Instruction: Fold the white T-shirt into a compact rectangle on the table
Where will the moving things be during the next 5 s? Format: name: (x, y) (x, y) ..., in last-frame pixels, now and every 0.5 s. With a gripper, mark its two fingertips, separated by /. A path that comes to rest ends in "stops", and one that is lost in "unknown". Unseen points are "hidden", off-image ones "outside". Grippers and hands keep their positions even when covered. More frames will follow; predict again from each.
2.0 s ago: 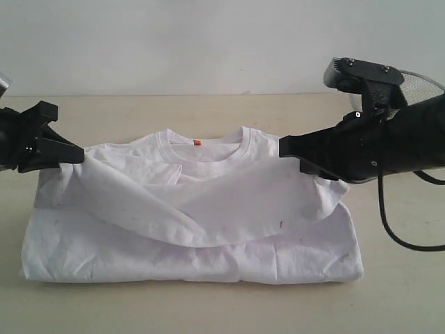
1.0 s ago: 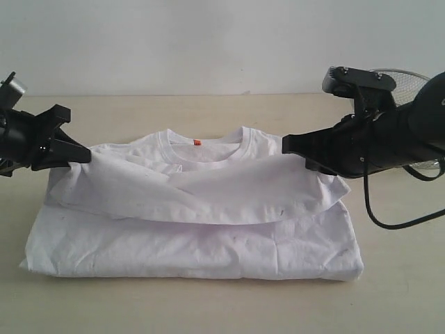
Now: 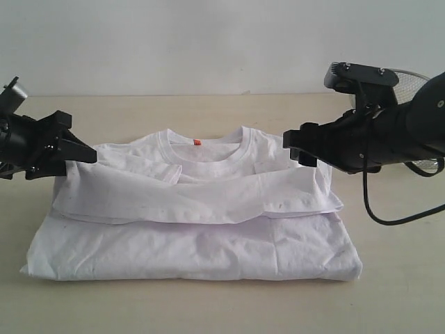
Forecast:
robot's left gripper: (79, 170)/(98, 157) (68, 177)/(80, 169) (65, 141)/(66, 140) (99, 207)/(101, 206) (100, 213)/(103, 212) (102, 218)/(104, 217) (102, 217)/(104, 216) (82, 227)/(84, 227) (47, 206)/(66, 199) (55, 208)/(78, 197) (71, 214)/(86, 206)
robot's right gripper: (293, 152)/(333, 156) (295, 167)/(325, 169) (312, 181)/(312, 181) (321, 220)/(321, 220) (318, 224)/(318, 224) (306, 110)/(306, 110) (278, 131)/(303, 129) (276, 142)/(300, 139) (276, 142)/(299, 139) (276, 140)/(300, 137) (279, 140)/(296, 138)

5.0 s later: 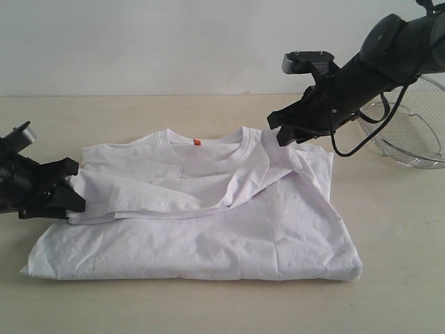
robot's left gripper: (71, 214)/(86, 206) (85, 192)/(87, 191) (88, 150)/(90, 149) (96, 152)/(98, 150) (88, 117)/(103, 103) (106, 130)/(107, 128) (105, 133)/(106, 132) (104, 135)/(106, 133) (103, 138)/(104, 136) (89, 182)/(91, 181) (110, 163)/(112, 163)
robot's right gripper: (279, 140)/(296, 138) (288, 140)/(289, 140) (302, 139)/(302, 139) (306, 136)/(306, 136) (274, 140)/(296, 137) (291, 143)/(292, 143) (314, 147)/(314, 147) (324, 147)/(325, 147) (313, 157)/(342, 156) (322, 113)/(337, 113) (335, 109)/(335, 109)

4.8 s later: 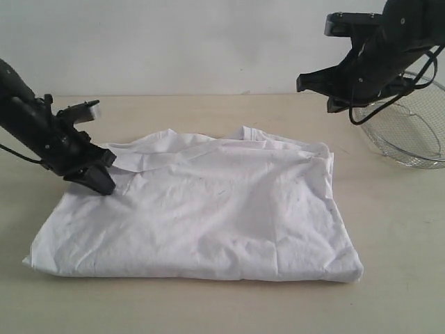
white T-shirt: (199, 209) (197, 205) (197, 205) (195, 206) (192, 209) (189, 211) (187, 213) stops
robot's left gripper: (112, 190)/(114, 190) (102, 86)/(104, 86) (110, 144)/(112, 144) (91, 223)/(93, 222) (72, 270)/(74, 269) (72, 284)/(74, 284) (68, 263)/(70, 262) (84, 192)/(86, 191) (131, 134)/(132, 133) (119, 174)/(121, 173) (97, 207)/(98, 206)
robot's right gripper: (332, 107)/(333, 107) (324, 130)/(324, 130) (292, 186)/(292, 186) (280, 236)/(280, 236) (292, 254)/(292, 254) (299, 256)/(299, 256) (330, 256)/(330, 256) (348, 204)/(349, 204) (299, 187)/(324, 199) (323, 185)/(346, 199) (307, 189)/(326, 205)

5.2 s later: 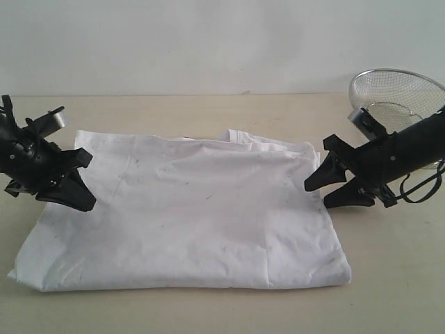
white T-shirt: (186, 214) (184, 214) (182, 214) (181, 211) (178, 209) (161, 210) (139, 214) (118, 218) (114, 214) stops
robot's left gripper: (92, 207)/(94, 206) (92, 207)/(94, 206) (87, 209)/(89, 209) (86, 209)/(88, 209) (79, 200)/(81, 200) (74, 195)/(76, 195) (42, 182)/(44, 182) (26, 170)/(28, 169) (22, 164)/(24, 164) stops
robot's right gripper: (305, 188)/(325, 204) (284, 190)/(304, 204) (290, 201)/(291, 201) (279, 193)/(279, 194) (291, 154)/(291, 155) (226, 160)/(226, 160) (157, 142)/(158, 143) (120, 148)/(121, 148) (88, 169)/(88, 169) (82, 169)/(83, 170) (45, 182)/(82, 187)

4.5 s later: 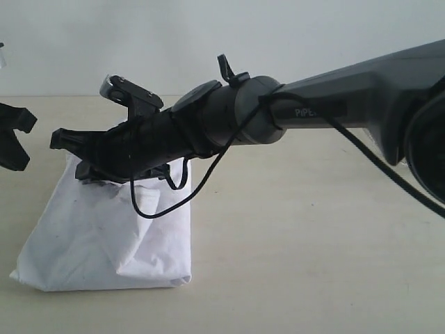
robot's left gripper: (22, 164)/(24, 164) (22, 164)/(24, 164) (22, 165)/(24, 165) (80, 147)/(82, 146) (122, 157)/(143, 164) (136, 158)/(159, 172) (139, 166)/(141, 167) (101, 133)/(103, 135) (71, 133)/(73, 134) (23, 134)/(49, 140) (78, 142)/(80, 142)
robot's right gripper: (82, 170)/(84, 170) (45, 182)/(81, 186) (62, 154)/(73, 156) (177, 176)/(177, 176) (301, 157)/(301, 157) (316, 154)/(317, 154) (316, 153)/(317, 153) (316, 153)/(317, 153) (316, 154)/(317, 154) (316, 154)/(317, 154) (294, 184)/(294, 184)

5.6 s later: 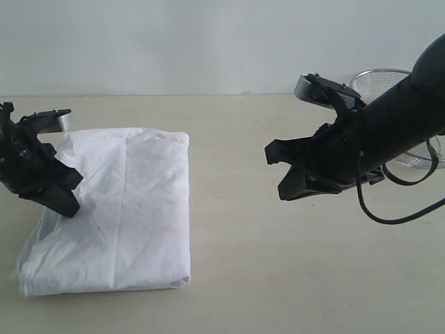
white T-shirt: (113, 212) (113, 212) (113, 212) (113, 212) (112, 213) (110, 213) (105, 202) (98, 182) (95, 172) (96, 169) (96, 166)
robot's left gripper: (74, 211)/(76, 211) (34, 202)/(36, 202) (94, 176)/(96, 176) (107, 181)/(109, 181) (71, 194)/(74, 194) (73, 206)/(75, 207) (69, 196)/(72, 197) (45, 162)/(47, 162) stops
robot's right gripper: (281, 192)/(281, 192) (280, 197)/(280, 197) (216, 161)/(216, 161) (193, 154)/(210, 170) (174, 182)/(199, 200) (151, 199)/(177, 217) (146, 192)/(147, 193) (139, 155)/(140, 156) (129, 142)/(130, 143) (128, 141)/(129, 142) (117, 132)/(139, 153)

